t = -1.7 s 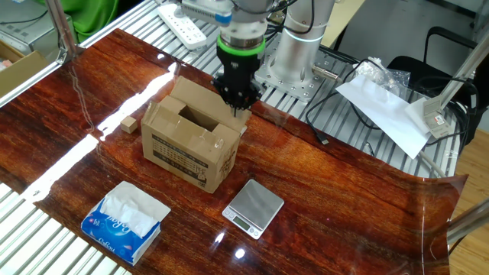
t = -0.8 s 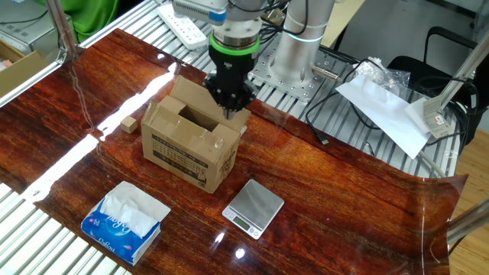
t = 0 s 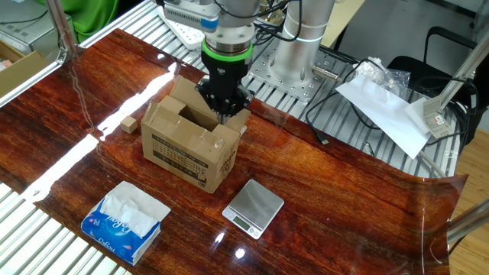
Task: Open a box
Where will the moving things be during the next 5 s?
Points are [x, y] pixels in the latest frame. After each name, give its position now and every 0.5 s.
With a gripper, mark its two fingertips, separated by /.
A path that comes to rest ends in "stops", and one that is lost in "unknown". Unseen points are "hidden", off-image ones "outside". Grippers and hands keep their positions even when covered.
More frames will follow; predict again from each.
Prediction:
gripper: [223, 122]/[223, 122] [223, 123]/[223, 123] [224, 121]/[224, 121] [223, 123]/[223, 123] [223, 123]/[223, 123] [222, 123]/[222, 123] [213, 126]/[213, 126] [206, 133]/[206, 133] [195, 142]/[195, 142] [188, 152]/[188, 152] [184, 162]/[184, 162]

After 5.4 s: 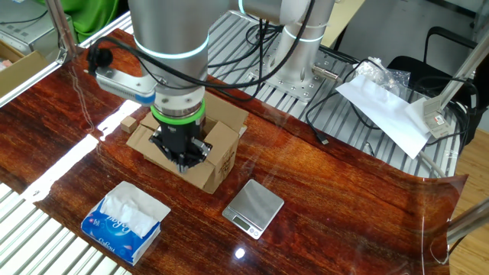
gripper: [183, 170]/[183, 170] [185, 173]/[185, 173] [185, 172]/[185, 172] [182, 169]/[182, 169] [181, 161]/[181, 161] [182, 151]/[182, 151] [175, 152]/[175, 152] [169, 154]/[169, 154] [171, 159]/[171, 159] stops

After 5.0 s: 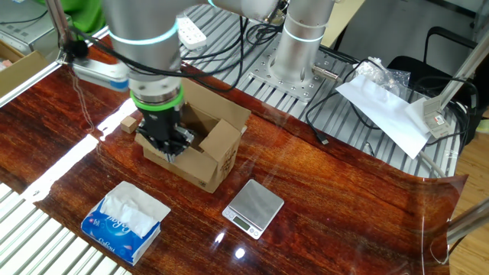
gripper: [172, 159]/[172, 159] [172, 153]/[172, 153] [181, 140]/[181, 140] [182, 133]/[182, 133] stops

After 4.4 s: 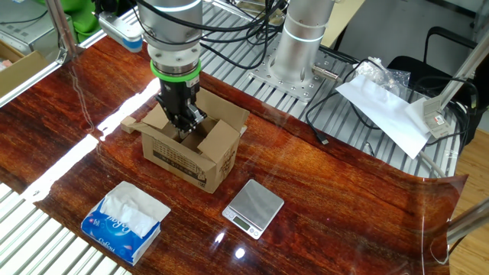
gripper: [183, 135]/[183, 135] [182, 136]/[182, 136] [186, 126]/[186, 126] [181, 126]/[181, 126] [175, 127]/[175, 127] [172, 124]/[172, 124] [168, 120]/[168, 120] [158, 116]/[158, 116] [152, 110]/[152, 110] [143, 107]/[143, 107] [139, 108]/[139, 108]

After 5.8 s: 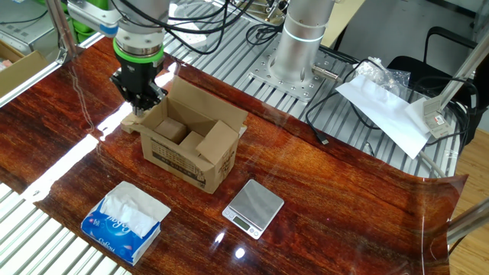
gripper: [138, 114]/[138, 114] [139, 115]/[139, 115] [139, 115]/[139, 115] [138, 111]/[138, 111] [140, 108]/[140, 108] [150, 109]/[150, 109] [165, 113]/[165, 113] [178, 116]/[178, 116] [189, 118]/[189, 118] [196, 120]/[196, 120] [196, 121]/[196, 121]

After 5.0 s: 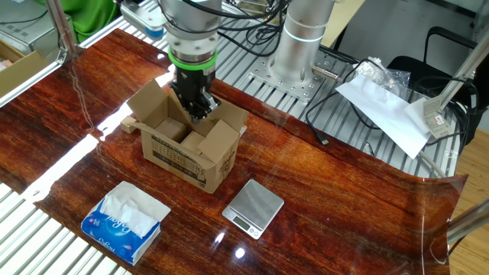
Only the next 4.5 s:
gripper: [196, 121]/[196, 121] [196, 121]/[196, 121] [196, 121]/[196, 121] [195, 121]/[195, 121] [195, 121]/[195, 121] [195, 120]/[195, 120] [196, 122]/[196, 122] [198, 130]/[198, 130] [201, 134]/[201, 134] [204, 135]/[204, 135]

